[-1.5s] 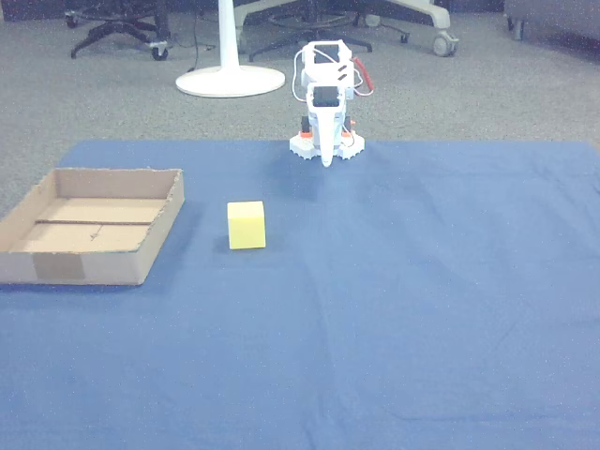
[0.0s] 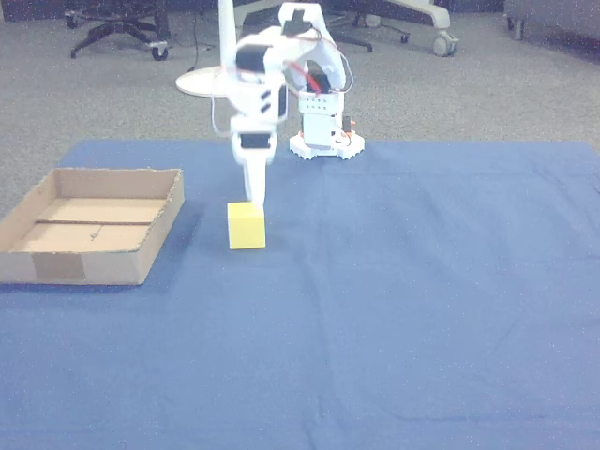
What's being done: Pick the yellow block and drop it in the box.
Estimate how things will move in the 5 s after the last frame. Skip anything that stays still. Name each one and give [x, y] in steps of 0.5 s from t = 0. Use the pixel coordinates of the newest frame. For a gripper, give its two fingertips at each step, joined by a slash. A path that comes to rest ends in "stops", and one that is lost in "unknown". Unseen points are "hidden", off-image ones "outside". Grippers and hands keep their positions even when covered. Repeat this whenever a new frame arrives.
yellow block: [247, 225] [245, 218] [194, 163] [117, 113] [111, 158] [106, 202] [105, 211] stops
white robot gripper: [256, 205]/[260, 210] [246, 229]/[252, 218] [189, 168]/[203, 165] [140, 93]/[163, 102] [224, 97]/[237, 103] [308, 101]/[311, 105] [327, 168]/[327, 164] stops

